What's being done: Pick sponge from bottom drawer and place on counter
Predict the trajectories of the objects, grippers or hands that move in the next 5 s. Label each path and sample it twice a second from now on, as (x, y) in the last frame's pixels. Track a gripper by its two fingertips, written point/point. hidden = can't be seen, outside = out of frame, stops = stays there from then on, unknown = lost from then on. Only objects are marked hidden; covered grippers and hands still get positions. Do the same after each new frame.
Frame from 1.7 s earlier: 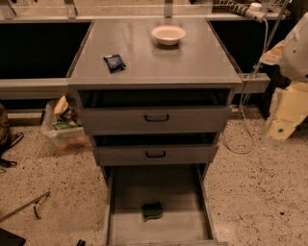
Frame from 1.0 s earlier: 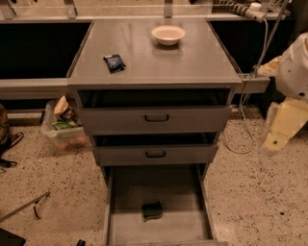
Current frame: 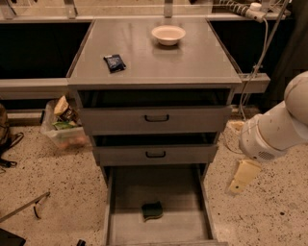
robot gripper: (227, 124)/(231, 194) (213, 135)/(218, 201) (197, 148)/(203, 207) (186, 160)/(192, 213) (186, 161)/(192, 214) (175, 166)/(183, 216) (168, 175)/(176, 219) (165, 181)/(171, 221) (159, 186)/(166, 225) (152, 191)/(159, 229) (150, 195)/(156, 230)

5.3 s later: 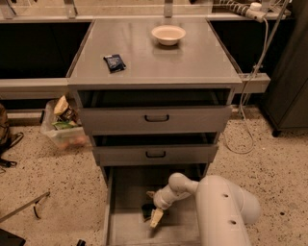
green and yellow sponge: (152, 211) (152, 211) (152, 211) (153, 216) (154, 218) (154, 222) (154, 223) (154, 223) (154, 223) (153, 223) (152, 219)
robot gripper: (147, 193)/(153, 227) (148, 196)/(153, 228) (146, 201)/(149, 225) (145, 207)/(148, 220) (145, 210)/(147, 216) (147, 198)/(151, 227) (148, 196)/(154, 232) (147, 200)/(157, 236) (146, 203)/(157, 238) (146, 207)/(153, 234) (145, 209)/(150, 228)

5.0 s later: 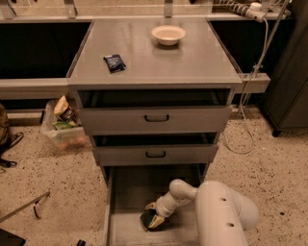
green and yellow sponge: (152, 219) (152, 216) (153, 211) (155, 196) (155, 186) (154, 179) (154, 160) (154, 152) (158, 138) (164, 120) (169, 102)
robot gripper: (145, 209)/(150, 228) (146, 208)/(149, 225) (147, 203)/(150, 220) (150, 187)/(153, 205) (150, 177)/(154, 195) (150, 169)/(154, 188) (149, 150)/(154, 170) (149, 141)/(155, 162) (153, 125)/(159, 148) (159, 106)/(165, 131) (164, 87)/(172, 114)

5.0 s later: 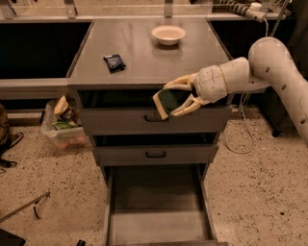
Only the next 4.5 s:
green and yellow sponge: (169, 102) (167, 81) (164, 61) (164, 52) (164, 54) (163, 60) stops
robot gripper: (164, 87)/(172, 114) (160, 68)/(168, 94) (155, 48)/(165, 74) (156, 39)/(163, 64) (157, 42)/(159, 66) (158, 48)/(160, 70) (158, 48)/(159, 70) (158, 47)/(159, 69) (160, 38)/(159, 71) (163, 29)/(159, 74)

